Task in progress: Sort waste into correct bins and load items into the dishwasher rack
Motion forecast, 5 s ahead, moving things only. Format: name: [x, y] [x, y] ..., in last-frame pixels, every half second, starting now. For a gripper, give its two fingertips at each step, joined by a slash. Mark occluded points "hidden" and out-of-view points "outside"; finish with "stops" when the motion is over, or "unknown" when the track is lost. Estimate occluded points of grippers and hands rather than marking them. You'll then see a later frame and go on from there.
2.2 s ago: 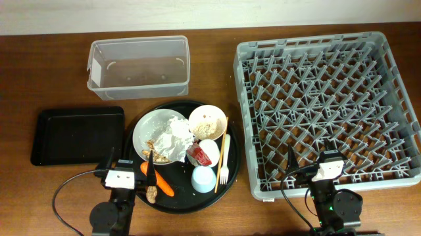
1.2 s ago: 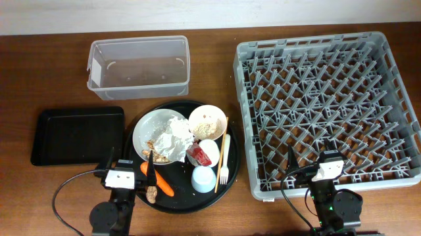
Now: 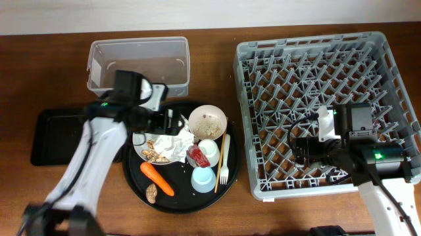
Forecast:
crumpled white napkin: [171, 144] [164, 119] [156, 94] [150, 74] stops
crumpled white napkin: [180, 131] [179, 134] [177, 136] [176, 139] [177, 140] [176, 128] [172, 108] [169, 87] [168, 83] stops
red wrapper: [198, 156] [198, 156] [197, 156] [196, 156] [195, 157] [193, 157] [190, 157] [187, 156] [181, 137] [174, 113] [147, 77]
robot's left gripper: [155, 122]/[183, 123] [160, 49]/[160, 49] [155, 97]/[183, 100] [179, 125]/[179, 125] [145, 63]/[167, 64] [165, 146]/[177, 146] [157, 70]/[157, 70] [157, 135]/[186, 132] [182, 150]/[196, 146] [179, 108]/[179, 108] [138, 87]/[157, 84]

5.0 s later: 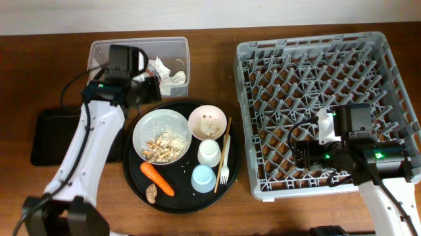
white cup: [209, 153] [209, 153] [209, 153] [212, 153] [366, 112] [386, 143] [380, 144] stops
light blue cup: [203, 179] [203, 179] [203, 179] [204, 178] [205, 178] [205, 178] [205, 178] [209, 168] [291, 124] [389, 104] [386, 109]
robot's left gripper: [138, 87]/[157, 84] [102, 140]/[133, 127] stops
robot's right gripper: [294, 155]/[329, 153] [237, 145]/[267, 129] [195, 151]/[223, 140] [205, 152]/[222, 145] [362, 99]/[381, 110] [385, 134]/[400, 147] [274, 126]/[304, 123] [195, 180]/[211, 166] [342, 87]/[362, 93] [388, 100]/[406, 111] [324, 102]/[351, 111]

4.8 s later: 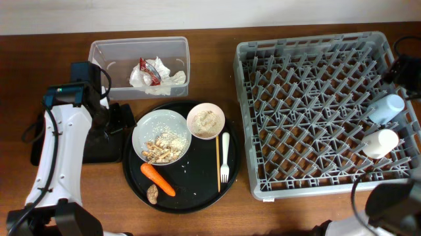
pink bowl: [205, 121] [205, 121] hidden hidden [95, 111] [93, 111] [91, 112] [89, 113] [142, 109] [184, 117] [210, 135]
grey plate: [161, 138] [161, 138] [161, 138] [157, 144] [155, 147] stops
orange carrot: [158, 180] [158, 180] [158, 180] [162, 185] [164, 188] stops
brown food lump: [153, 194] [153, 194] hidden [164, 203] stops
white plastic fork: [225, 157] [225, 157] [225, 157] [224, 151] stops
pile of rice: [205, 122] [205, 122] hidden hidden [91, 115] [92, 120] [94, 128] [96, 136] stops
peanut shell scraps: [161, 150] [161, 150] hidden [159, 161] stops
robot's left gripper: [101, 139]/[132, 126] [152, 110]/[183, 112] [214, 127]/[226, 136] [212, 134]/[212, 134] [144, 104]/[144, 104] [92, 109]/[92, 109] [88, 106]/[88, 106] [87, 108]/[87, 108] [95, 99]/[95, 99] [224, 139]/[224, 139] [130, 116]/[156, 117]
robot's right gripper: [383, 76]/[411, 94] [296, 150]/[323, 156] [296, 153]/[322, 159] [296, 153]/[322, 159] [296, 153]/[323, 159] [296, 154]/[323, 160] [296, 154]/[324, 160] [297, 155]/[324, 161] [297, 156]/[324, 161] [296, 156]/[324, 162] [274, 136]/[309, 131]

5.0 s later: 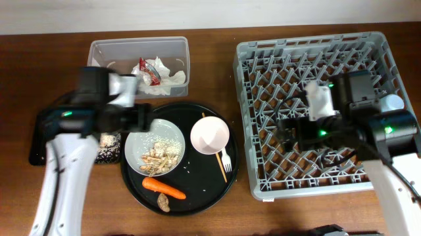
pink bowl: [210, 135] [210, 136] [211, 114] [277, 84] [360, 52] [406, 41] [396, 60] [383, 67] [357, 68] [346, 66] [345, 66]
robot's left gripper: [130, 116]/[156, 117] [99, 124]/[127, 115] [99, 124]/[127, 115] [99, 124]/[127, 115] [99, 124]/[127, 115] [99, 125]/[127, 116] stops
robot's right gripper: [274, 136]/[309, 131] [211, 125]/[239, 113] [227, 117]/[227, 117] [376, 71]/[376, 71] outside outside [402, 72]/[402, 72] [393, 71]/[393, 72] [335, 87]/[347, 85] [344, 85]/[363, 88] [309, 154]/[315, 156]

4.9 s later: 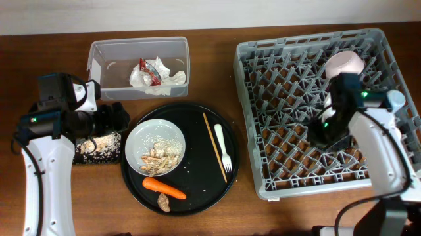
grey plate: [155, 147] [155, 147] [155, 147] [155, 147] [161, 139] [162, 137] [158, 136] [154, 135] [150, 134] [125, 126] [112, 120]
orange carrot: [164, 188] [164, 188] [164, 188] [164, 188] [154, 180] [151, 178] [149, 177] [146, 175] [143, 173] stops
brown food lump: [164, 203] [164, 203] [164, 203] [164, 203] [148, 194] [144, 191] [142, 190] [139, 188] [136, 186] stops
wooden chopstick: [215, 147] [215, 147] [215, 147] [215, 147] [215, 161] [215, 164] [214, 165] [212, 166] stops
white plastic fork: [223, 148] [223, 148] [223, 148] [223, 148] [222, 164] [222, 168] [220, 169] [218, 171] stops
peanut shell scraps: [159, 161] [159, 161] [159, 161] [159, 161] [160, 154] [160, 152] [157, 151] [152, 150] [147, 149] [123, 141] [104, 137]
robot's left gripper: [98, 128]/[129, 117] [98, 128]/[129, 118] [98, 128]/[129, 118] [173, 134]/[198, 135] [188, 135]/[200, 137] [185, 131]/[198, 133] [191, 134]/[193, 135] [188, 141]/[189, 141] [181, 136]/[181, 136] [166, 123]/[166, 123] [132, 113]/[132, 113]
robot's right gripper: [312, 146]/[318, 148] [277, 157]/[283, 157] [287, 133]/[306, 134] [295, 137]/[321, 140] stops

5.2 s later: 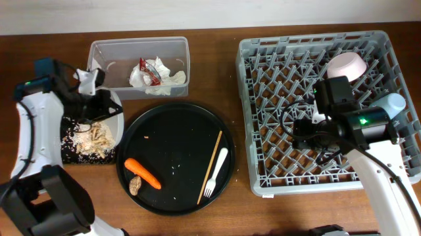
grey plate: [109, 118] [99, 111] [112, 112] [145, 118] [186, 137] [195, 145] stops
orange carrot: [143, 173] [143, 173] [143, 173] [143, 173] [143, 173] [143, 173] [143, 173] [113, 142] [89, 143] [69, 154] [60, 157]
robot's left gripper: [123, 109]/[123, 109] [106, 100]/[106, 100] [99, 99]/[99, 99] [135, 107]/[135, 107] [215, 149]/[215, 149] [177, 143]/[195, 147] [126, 170]/[152, 160] [127, 150]/[134, 147] [59, 143]/[64, 137] [53, 154]/[63, 142] [139, 183]/[158, 179]
robot's right gripper: [296, 138]/[321, 141] [296, 140]/[322, 143] [296, 141]/[322, 144] [296, 141]/[322, 144] [297, 142]/[322, 144] [297, 142]/[323, 145] [296, 145]/[325, 148] stops

